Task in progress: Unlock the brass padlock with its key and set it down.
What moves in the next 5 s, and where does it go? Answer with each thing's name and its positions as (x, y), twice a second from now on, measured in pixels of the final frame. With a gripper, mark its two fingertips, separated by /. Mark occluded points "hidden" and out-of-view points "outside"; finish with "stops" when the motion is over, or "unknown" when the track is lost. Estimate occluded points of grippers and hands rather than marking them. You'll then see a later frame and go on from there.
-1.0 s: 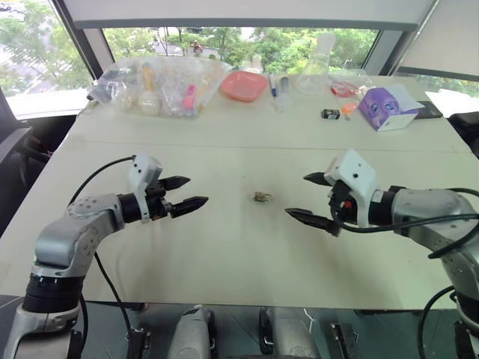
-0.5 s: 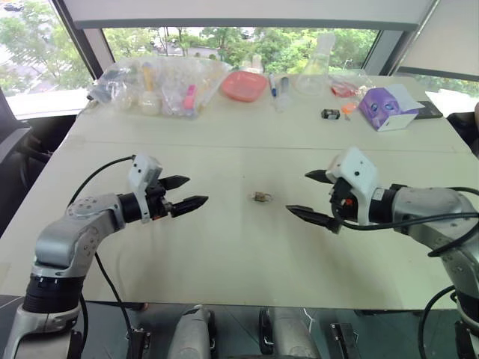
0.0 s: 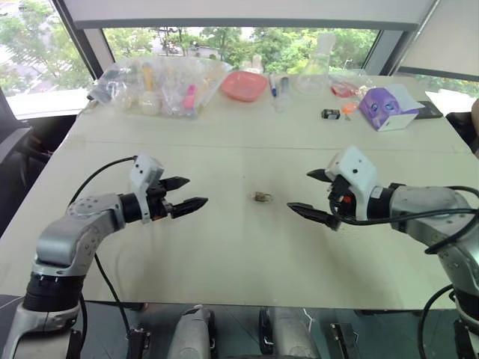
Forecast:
brass padlock: (262, 197) (262, 197) (260, 196) (255, 188) (251, 154) stops
small silver key: (252, 196) (252, 196) (250, 195) (244, 186) (237, 153) stops
left gripper: (189, 180)/(208, 199) (194, 174)/(204, 197) (199, 181)/(212, 205) (204, 174)/(217, 195) (223, 147)/(234, 157) (236, 144)/(241, 151) (234, 148)/(238, 153) (231, 153)/(236, 162) (235, 148)/(239, 156) (238, 151)/(240, 156) (226, 134)/(232, 148)
right gripper: (306, 174)/(287, 204) (268, 181)/(254, 206) (261, 188)/(252, 209) (253, 184)/(250, 192) (247, 148)/(245, 160) stops

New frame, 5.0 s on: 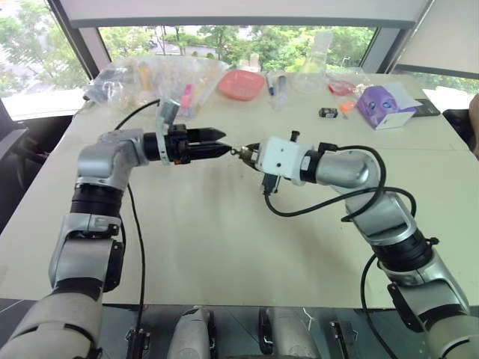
brass padlock: (249, 154) (248, 150) (246, 148) (243, 143) (243, 140) (243, 139) (244, 137) (245, 135) (244, 138) (245, 142) (270, 184)
left gripper: (226, 134)/(232, 148) (240, 142)/(244, 154) (246, 144)/(249, 149) (244, 138)/(244, 143) (244, 133)/(244, 138) (244, 134)/(244, 137) (244, 132)/(244, 136) (245, 130)/(244, 134) (245, 131)/(245, 135) (247, 133)/(246, 138) (274, 177)/(272, 180)
right gripper: (245, 147)/(242, 159) (244, 142)/(242, 156) (242, 141)/(240, 155) (268, 108)/(244, 139) (275, 104)/(247, 135) (275, 106)/(247, 135) (277, 104)/(248, 132) (279, 103)/(248, 129) (285, 123)/(258, 144) (298, 148)/(276, 165) (300, 174)/(279, 200)

